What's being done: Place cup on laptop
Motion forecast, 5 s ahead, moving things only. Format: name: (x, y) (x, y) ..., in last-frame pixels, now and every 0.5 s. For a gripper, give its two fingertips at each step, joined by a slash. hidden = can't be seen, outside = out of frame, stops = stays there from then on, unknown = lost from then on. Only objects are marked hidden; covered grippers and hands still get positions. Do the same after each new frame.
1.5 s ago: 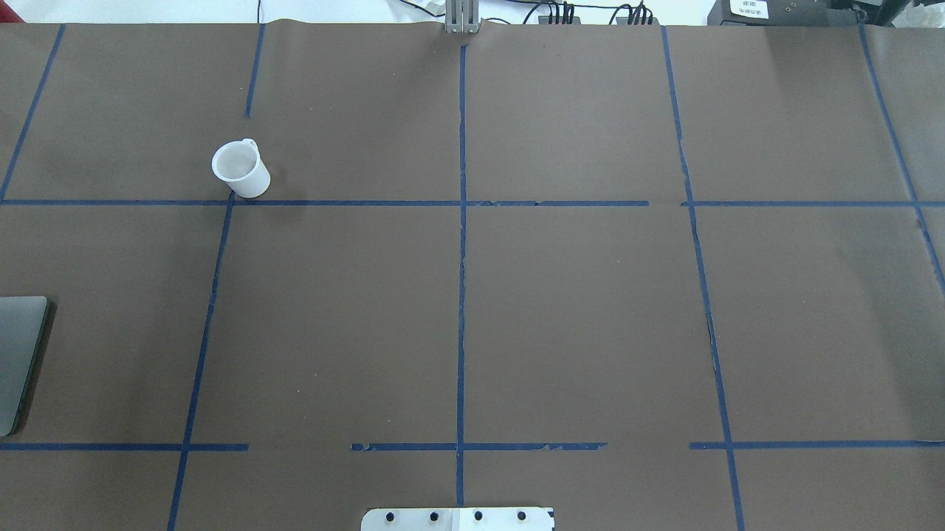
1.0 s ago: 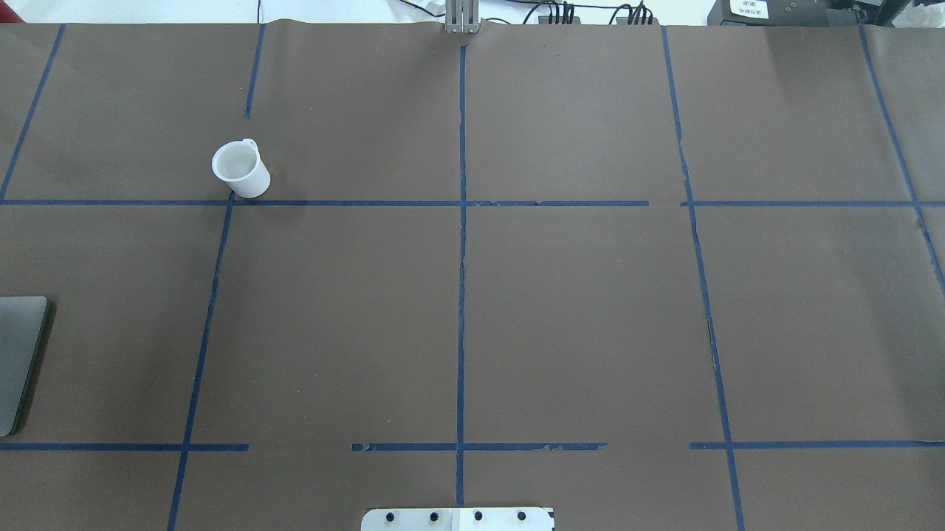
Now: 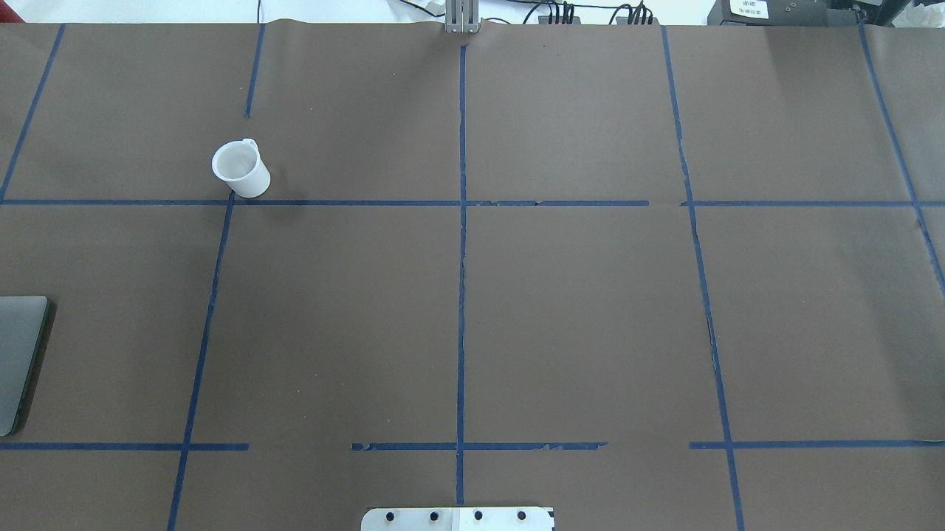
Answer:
white cup: (242, 168) (242, 168) (242, 168) (242, 168) (242, 168) (242, 168) (242, 169) (242, 170) (228, 165) (193, 148) (98, 197)
black robot gripper: outside outside (179, 84)/(236, 91) (195, 99)/(251, 106) (219, 122)/(274, 130) (222, 134)/(274, 143) (226, 142)/(271, 149) (243, 147)/(264, 151) (239, 143)/(247, 145) (204, 125)/(213, 128) (113, 173)/(123, 176)

